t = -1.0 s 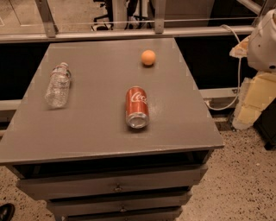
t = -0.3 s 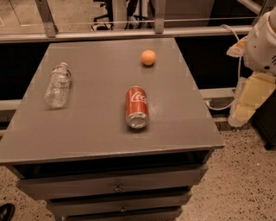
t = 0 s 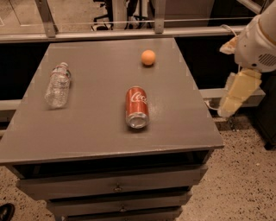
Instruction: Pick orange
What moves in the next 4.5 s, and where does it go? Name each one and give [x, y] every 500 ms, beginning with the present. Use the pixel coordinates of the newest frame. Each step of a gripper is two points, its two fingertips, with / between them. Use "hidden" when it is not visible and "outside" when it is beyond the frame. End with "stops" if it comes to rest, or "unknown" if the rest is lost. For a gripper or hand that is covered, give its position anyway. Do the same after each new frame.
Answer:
robot gripper: [223, 114]/[222, 50] [202, 95]/[209, 41] [182, 82]/[196, 36] [168, 73]/[187, 32] [158, 66]/[179, 31] [151, 66]/[172, 37] [146, 68]/[167, 41] [142, 67]/[159, 46] [143, 63]/[147, 53] [144, 57]/[147, 47]

